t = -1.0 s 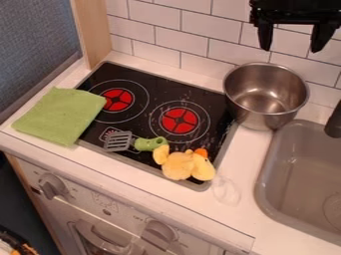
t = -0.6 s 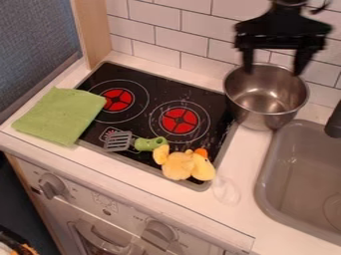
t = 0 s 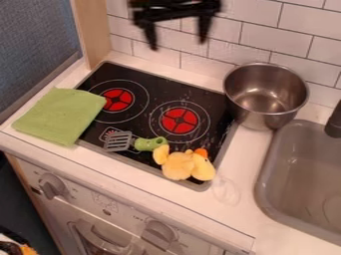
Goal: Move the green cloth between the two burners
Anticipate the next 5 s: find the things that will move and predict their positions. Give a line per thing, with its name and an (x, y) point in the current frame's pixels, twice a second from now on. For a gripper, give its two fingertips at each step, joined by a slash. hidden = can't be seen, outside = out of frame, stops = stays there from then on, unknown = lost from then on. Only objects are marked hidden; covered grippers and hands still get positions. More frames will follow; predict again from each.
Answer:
green cloth: (60, 116) (60, 116) (60, 116) (60, 116) (60, 117) (90, 111) (121, 105) (135, 102) (138, 101) (141, 101) (143, 101)
black robot gripper: (154, 50)/(202, 43) (85, 70)/(128, 61) (48, 94)/(89, 82) (46, 120)/(85, 109) (48, 131)/(85, 120) (79, 123)/(114, 115) (109, 115)/(144, 111) (129, 109)/(165, 106) (142, 104)/(179, 102) (155, 98)/(193, 97) (163, 95)/(202, 95)

